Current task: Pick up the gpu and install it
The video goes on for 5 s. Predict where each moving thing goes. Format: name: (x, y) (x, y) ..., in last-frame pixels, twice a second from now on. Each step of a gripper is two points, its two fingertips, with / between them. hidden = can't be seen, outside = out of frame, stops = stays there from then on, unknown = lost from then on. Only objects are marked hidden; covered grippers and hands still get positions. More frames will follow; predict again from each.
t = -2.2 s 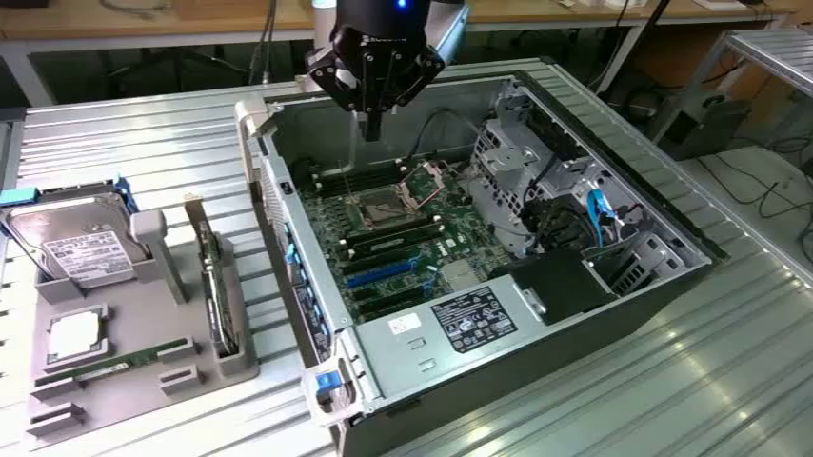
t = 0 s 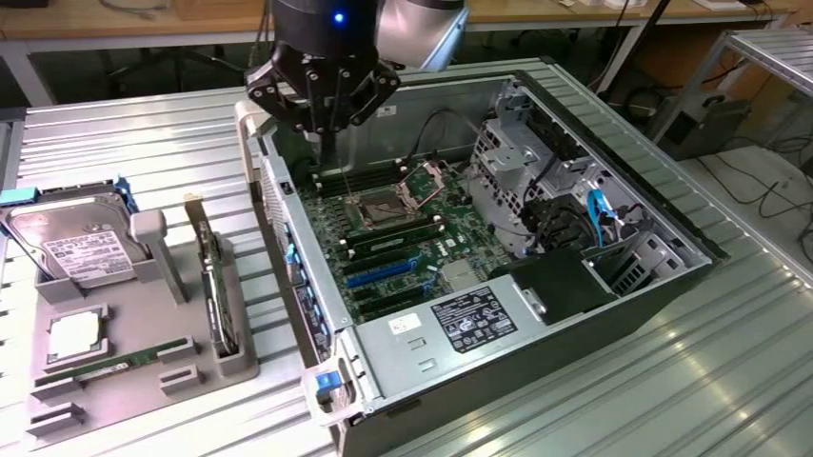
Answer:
gripper: (327, 158)/(327, 158) (307, 166)/(307, 166) (284, 176)/(283, 176) (259, 188)/(259, 188) (232, 202)/(232, 202) (206, 215)/(206, 215) (203, 217)/(202, 217) (203, 217)/(202, 217) (203, 217)/(202, 217) (211, 216)/(194, 219) (221, 217)/(182, 223)

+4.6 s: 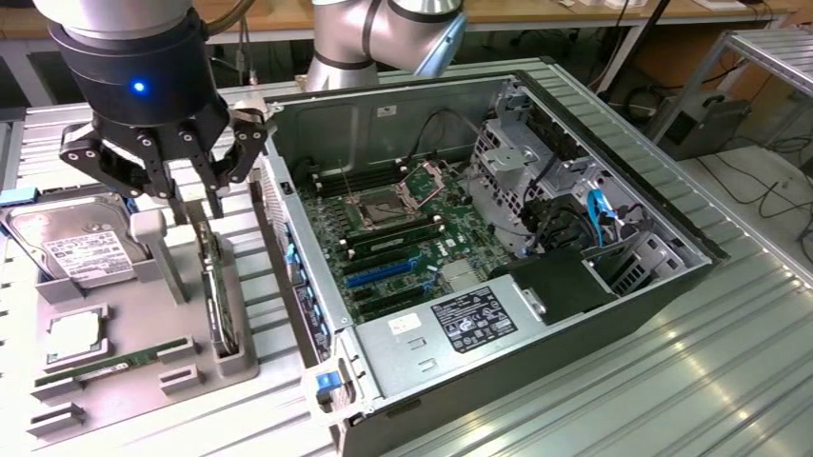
gripper: (213, 215)/(191, 219) (221, 218)/(182, 225) (216, 226)/(177, 233) (213, 233)/(175, 241) (212, 239)/(175, 246) (212, 244)/(176, 252) (211, 251)/(174, 259) (213, 260)/(178, 268) (216, 267)/(181, 275) (218, 273)/(185, 281) (222, 278)/(189, 286)

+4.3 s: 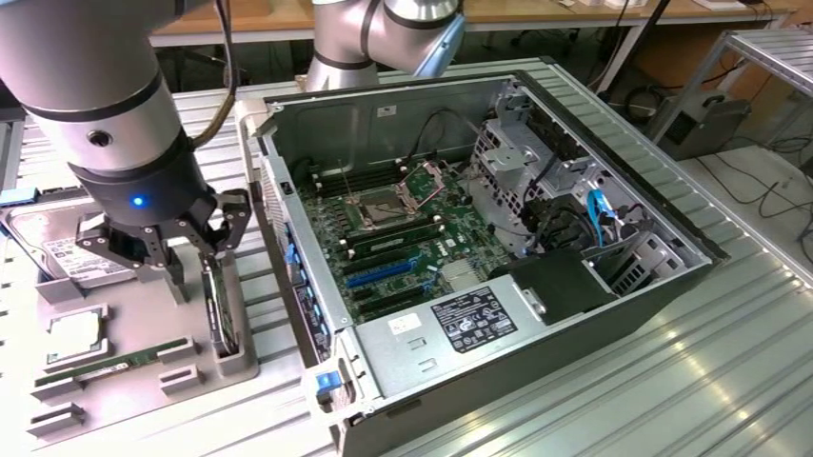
gripper: (217, 271)/(183, 278) (221, 276)/(187, 284) (224, 281)/(192, 288) (227, 286)/(194, 293) (228, 290)/(196, 297) stops

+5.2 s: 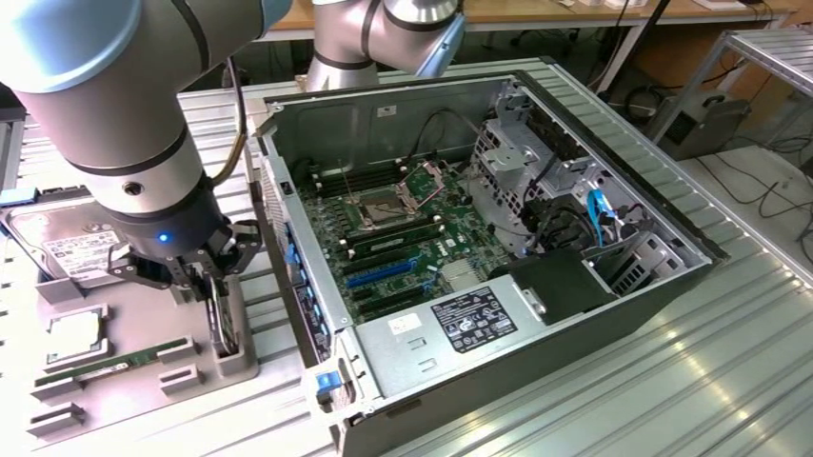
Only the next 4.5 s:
graphics card: (216, 287) (216, 286) (216, 285) (216, 285) (214, 280) (212, 272) (210, 261) (208, 248) (206, 235) (205, 227)
gripper: (224, 292)/(205, 297) (223, 293)/(207, 297) (223, 293)/(206, 297) (222, 291)/(206, 295) (221, 284)/(205, 289) (220, 275)/(203, 279) (217, 261)/(199, 265) (214, 245)/(195, 250) (213, 230)/(193, 235) (217, 209)/(197, 214)

